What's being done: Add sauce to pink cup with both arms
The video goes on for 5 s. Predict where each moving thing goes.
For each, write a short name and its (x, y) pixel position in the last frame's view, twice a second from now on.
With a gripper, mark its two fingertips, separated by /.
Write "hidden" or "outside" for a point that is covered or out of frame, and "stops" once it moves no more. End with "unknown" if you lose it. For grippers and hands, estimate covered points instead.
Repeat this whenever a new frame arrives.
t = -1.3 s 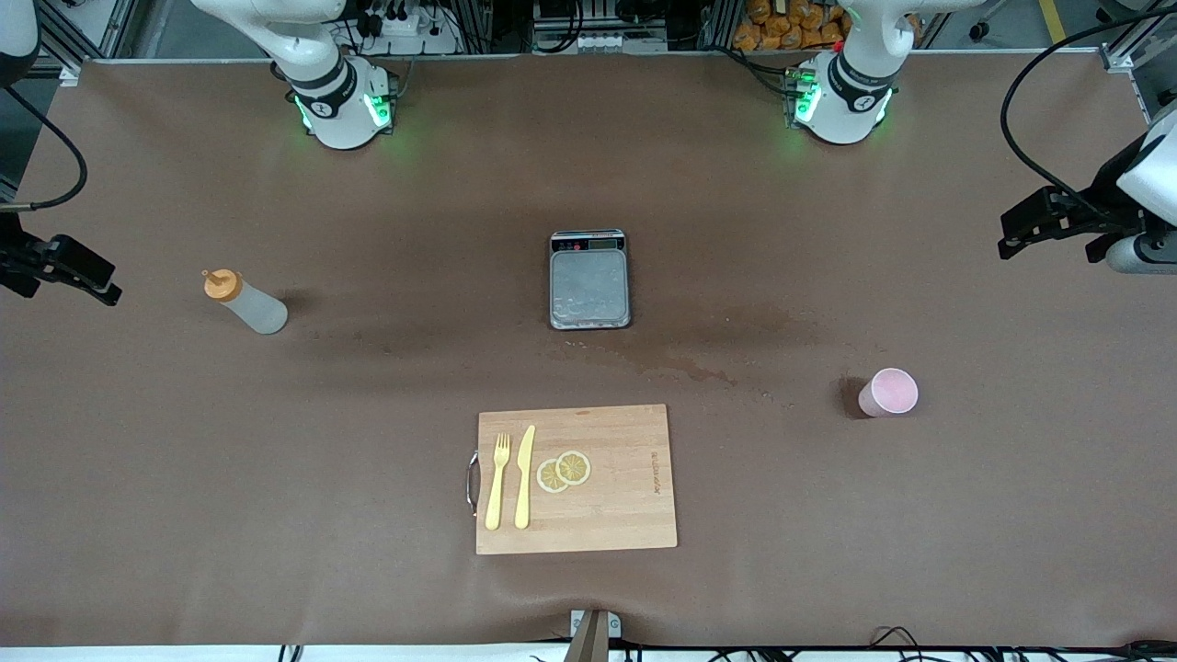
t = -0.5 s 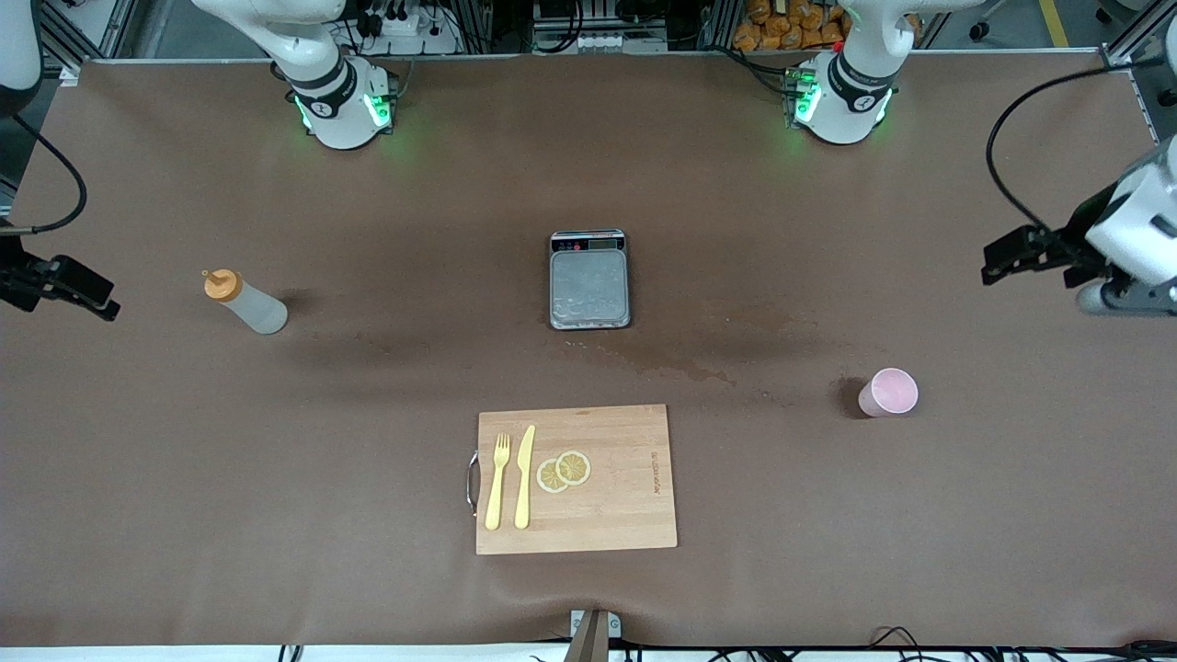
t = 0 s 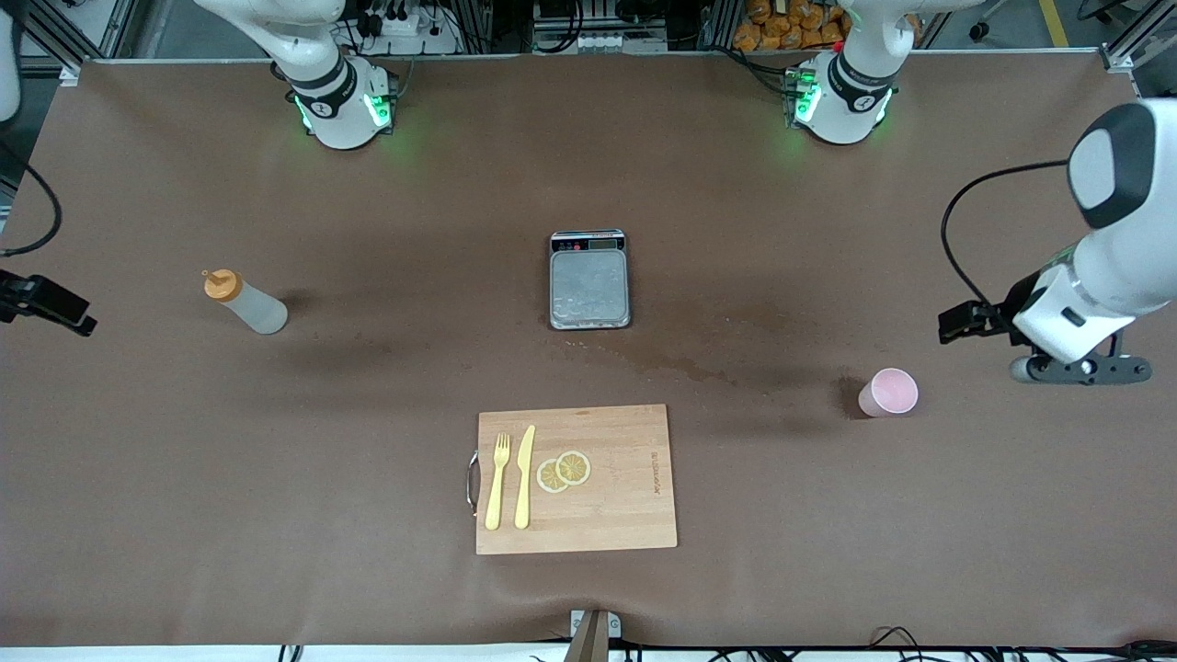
pink cup: (888, 392) (888, 392) (888, 392) (888, 392) (887, 392) (881, 393) (846, 380) (765, 345) (681, 305) (609, 273) (594, 279)
robot's left gripper: (945, 338)/(1009, 339) (919, 379)/(975, 378) (908, 392)/(959, 389) (897, 390)/(944, 387) (902, 390)/(918, 389) (905, 392)/(906, 392) (865, 380)/(867, 380) (782, 342)/(784, 342) (682, 290)/(683, 289) (624, 259)/(625, 259) (609, 267)/(610, 267)
robot's right gripper: (17, 317)/(89, 329) (31, 305)/(89, 322) (32, 306)/(66, 333) (66, 310)/(85, 344) (124, 298)/(130, 341) (164, 292)/(169, 335) (198, 291)/(204, 333) (216, 289)/(224, 331) (228, 287)/(237, 328) (242, 285)/(253, 324) (250, 293)/(256, 313)

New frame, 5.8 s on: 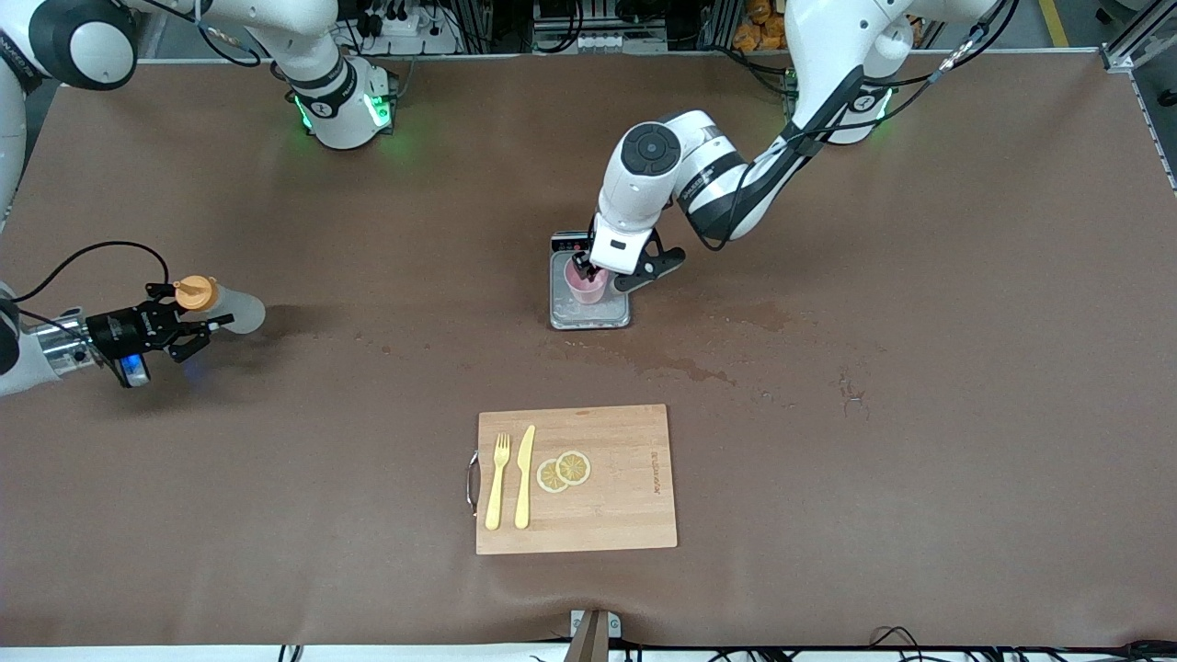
sauce bottle with orange cap: (223, 305) (226, 302) (246, 287) (298, 278) (360, 272) (415, 270) (449, 265) (470, 258) (482, 254) hidden (503, 253)
robot's left gripper: (590, 275)/(615, 262) (613, 294)/(658, 269) (716, 316)/(773, 295) (810, 327)/(877, 316) (943, 297)/(1018, 298) (1005, 270)/(1083, 268) (1001, 263)/(1078, 261) (1005, 254)/(1083, 252) stops
robot's right gripper: (225, 296)/(233, 315) (227, 292)/(237, 313) (244, 277)/(258, 299) (297, 263)/(310, 286) (347, 253)/(357, 277) (397, 252)/(401, 276) (436, 250)/(436, 273) (442, 240)/(440, 264) (466, 233)/(462, 257) (491, 238)/(486, 261) (487, 242)/(483, 264)

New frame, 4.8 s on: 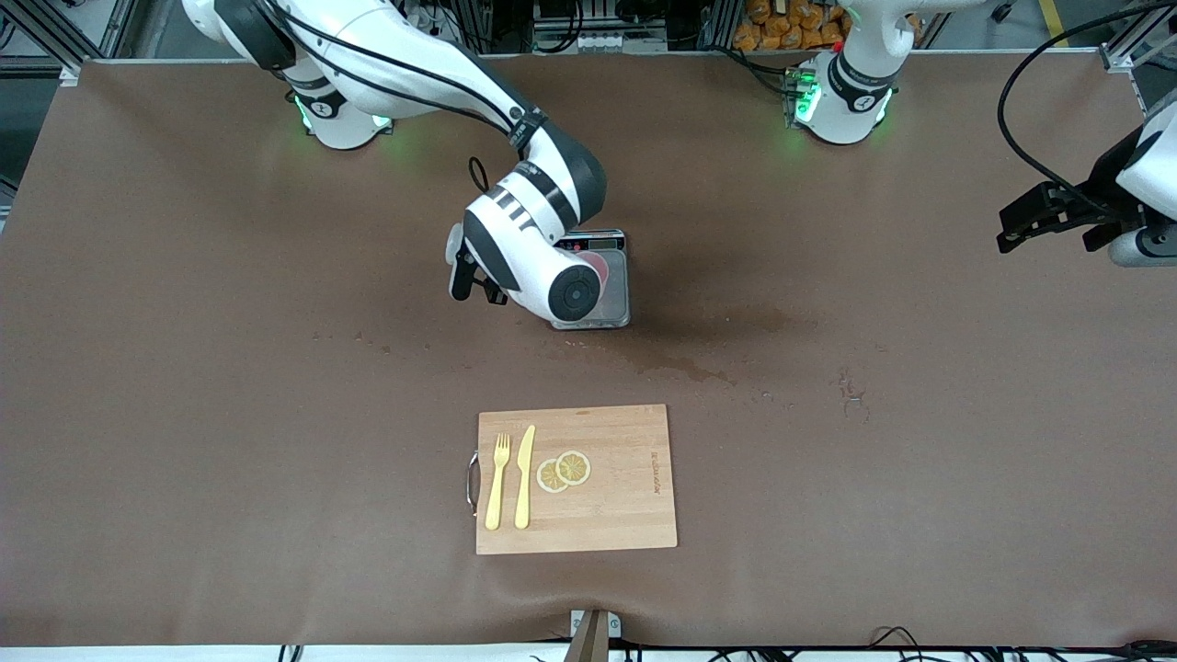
sauce bottle with orange cap: (504, 252) (502, 254) (496, 256) (468, 261) (420, 262) (361, 258) (301, 257) (249, 255) (202, 254) (193, 268) (210, 289)
robot's right gripper: (490, 240)/(485, 262) (486, 243)/(482, 263) (482, 245)/(479, 265) (447, 249)/(446, 270) (392, 250)/(396, 273) (355, 246)/(364, 268) (290, 244)/(303, 266) (252, 244)/(269, 265) (198, 243)/(217, 264) (188, 258)/(203, 275) (210, 282)/(223, 299)

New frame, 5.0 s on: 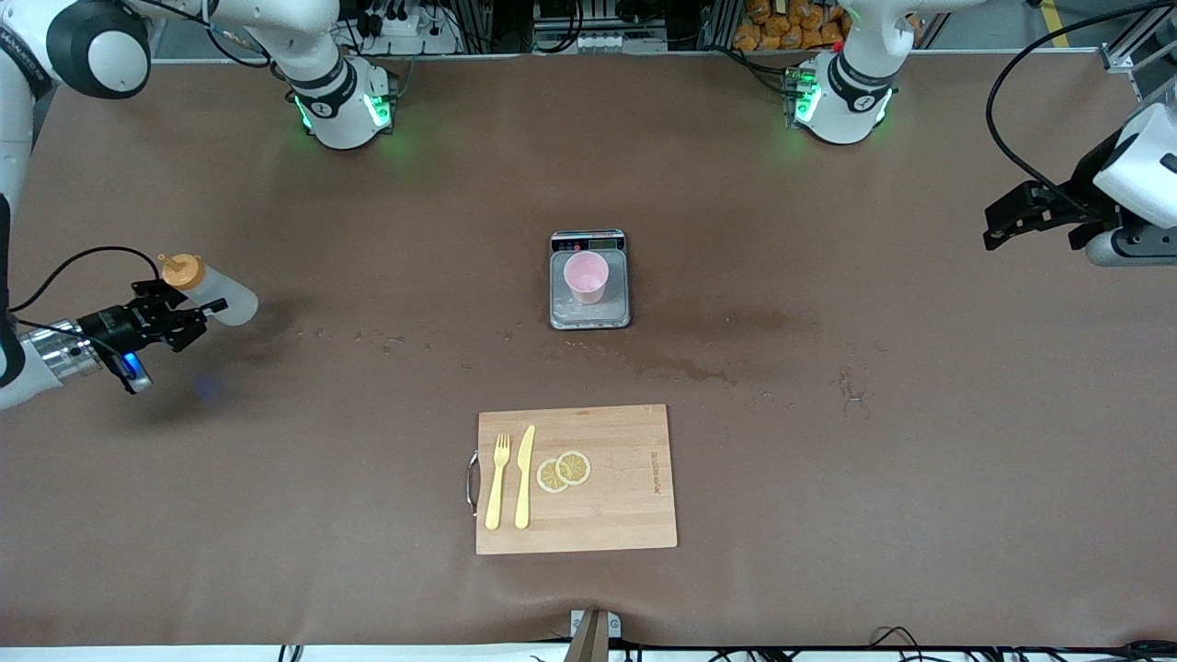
sauce bottle with orange cap: (212, 291) (235, 301) (261, 305) stops
robot's right gripper: (212, 283)/(224, 300) (238, 293)/(248, 310) (254, 295)/(265, 314) (253, 295)/(266, 318) (202, 293)/(224, 332) (145, 300)/(170, 342) (96, 291)/(133, 333) (51, 298)/(100, 330) (100, 300)/(150, 325) (98, 302)/(163, 321) (97, 311)/(165, 329)

